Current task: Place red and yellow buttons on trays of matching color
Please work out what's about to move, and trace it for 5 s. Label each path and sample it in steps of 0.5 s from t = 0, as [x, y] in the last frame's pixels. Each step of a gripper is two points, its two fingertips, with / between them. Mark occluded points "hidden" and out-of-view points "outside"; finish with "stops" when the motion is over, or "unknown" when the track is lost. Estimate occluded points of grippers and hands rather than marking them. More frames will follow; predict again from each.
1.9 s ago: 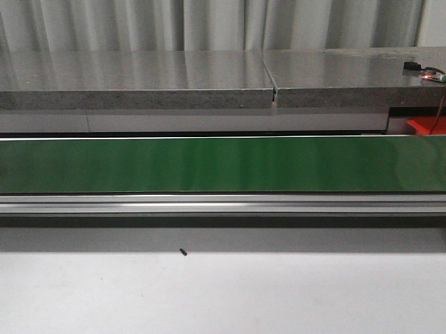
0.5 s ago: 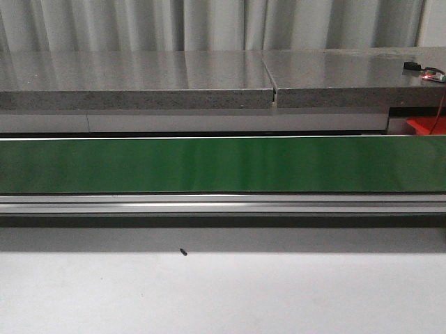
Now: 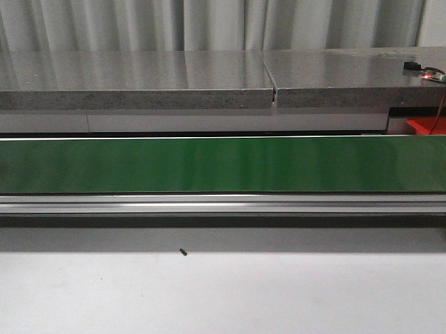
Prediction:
yellow push button: hidden hidden hidden [5, 152] [12, 142] [28, 140] [44, 139] [64, 138] [84, 138] [104, 138] [123, 137]

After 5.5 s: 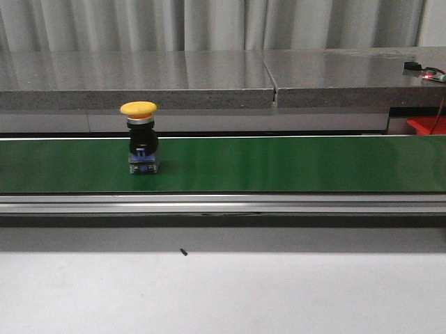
yellow push button: [142, 137] [160, 137] [179, 137] [199, 137] [218, 137] [238, 136] [258, 136] [278, 136] [299, 136] [320, 136] [339, 136]
yellow push button: hidden hidden hidden hidden hidden [10, 140] [22, 137] [39, 136] [59, 136] [79, 135] [96, 135]
robot's right gripper: outside outside outside outside outside outside outside outside [441, 70]/outside [388, 88]/[427, 90] [355, 112]/[393, 110]

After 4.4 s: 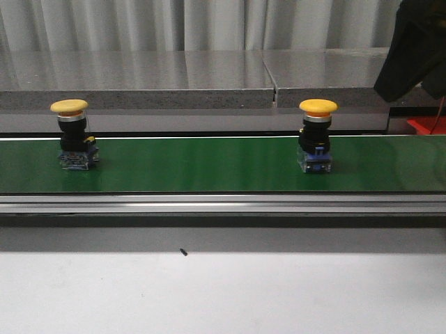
yellow push button: [316, 136] [335, 136] [354, 136] [372, 136] [431, 103] hidden hidden hidden hidden hidden hidden
yellow push button: [75, 135] [93, 135] [111, 135] [130, 135] [148, 134] [168, 134] [188, 134] [208, 134] [228, 134] [248, 134] [267, 133]
robot's right gripper: [391, 86]/[430, 88] [360, 106]/[398, 105] [344, 118]/[382, 115] [349, 117]/[371, 115] [406, 74]/[430, 76] outside outside outside outside outside outside

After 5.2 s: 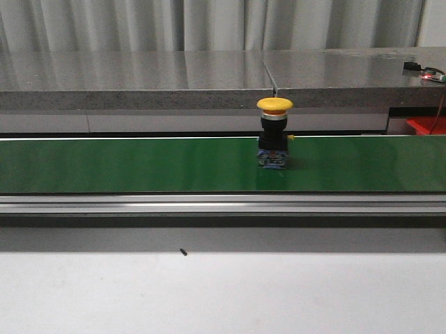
yellow push button: [274, 133] [294, 133] [313, 133] [333, 133] [354, 133] [367, 134] hidden hidden hidden hidden hidden
robot's right gripper: outside outside [375, 104]/[419, 101] [334, 101]/[374, 99] [339, 117]/[361, 116] [403, 85]/[427, 89] outside stops

